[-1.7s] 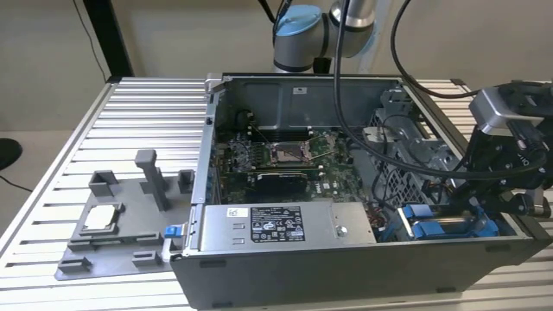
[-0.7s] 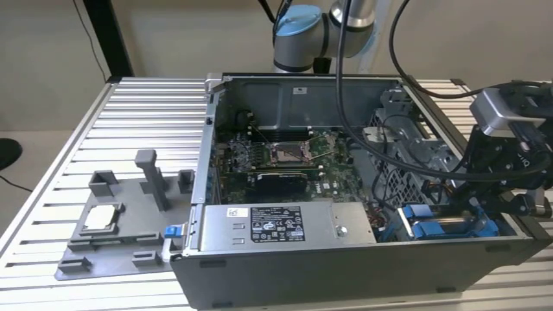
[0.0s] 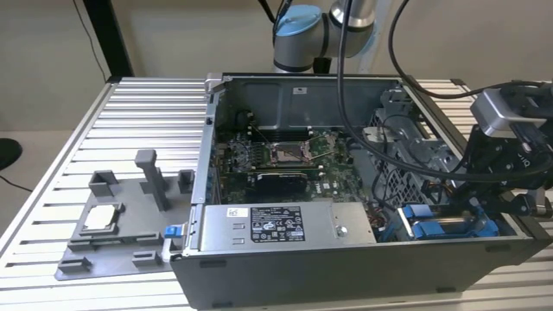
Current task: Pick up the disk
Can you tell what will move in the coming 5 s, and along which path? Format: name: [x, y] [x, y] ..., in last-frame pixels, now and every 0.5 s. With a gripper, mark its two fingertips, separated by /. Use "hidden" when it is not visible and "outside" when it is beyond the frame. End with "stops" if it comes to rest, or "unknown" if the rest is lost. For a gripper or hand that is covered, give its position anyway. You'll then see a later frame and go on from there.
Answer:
gripper: [461, 200]/[461, 200] [461, 200]/[461, 200] [461, 200]/[461, 200] [460, 201]/[460, 201] [460, 202]/[460, 202] [459, 202]/[459, 202] [459, 202]/[459, 202] [459, 202]/[459, 202] [459, 203]/[459, 203] [452, 173]/[478, 227] [455, 169]/[481, 223]

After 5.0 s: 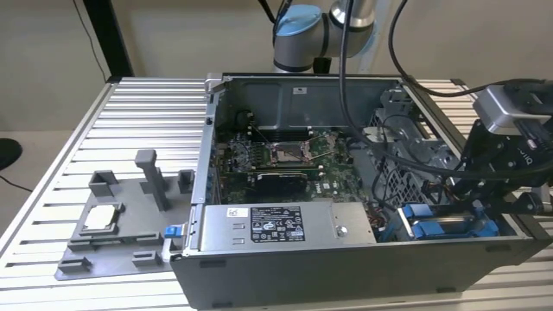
gripper: [455, 169]/[481, 223] [460, 162]/[487, 217] [466, 153]/[495, 209] [473, 151]/[502, 206] [482, 149]/[512, 204] [488, 149]/[518, 203] [486, 150]/[515, 204] [483, 153]/[511, 206] [479, 155]/[506, 207] stops

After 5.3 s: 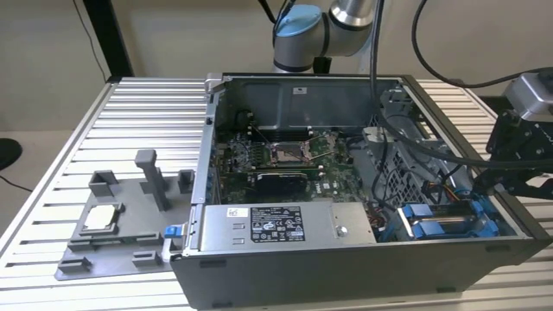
gripper: [482, 179]/[488, 190] [483, 185]/[483, 185] [482, 185]/[482, 185] [482, 185]/[482, 185] [478, 182]/[478, 182] [469, 181]/[469, 181] [457, 181]/[457, 181] [453, 184]/[453, 184] [455, 187]/[455, 187] stops

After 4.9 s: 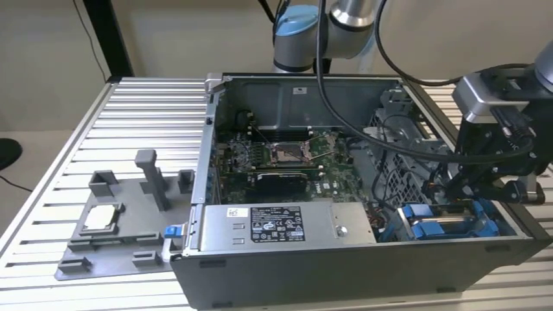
gripper: [456, 190]/[456, 190] [456, 194]/[456, 194] [455, 196]/[455, 196] [454, 198]/[454, 198] [454, 199]/[454, 199] [453, 199]/[453, 199] [452, 199]/[452, 199] [451, 200]/[451, 200] [450, 198]/[450, 198] stops

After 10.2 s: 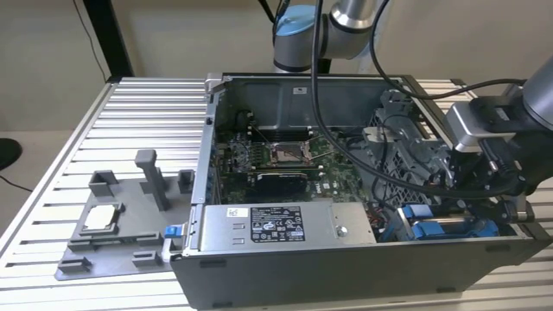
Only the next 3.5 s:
gripper: [451, 201]/[451, 201] [451, 202]/[451, 202] [450, 203]/[450, 203] [450, 203]/[450, 203] [443, 173]/[468, 229] [448, 166]/[474, 223] [456, 155]/[484, 213] [464, 143]/[495, 202]

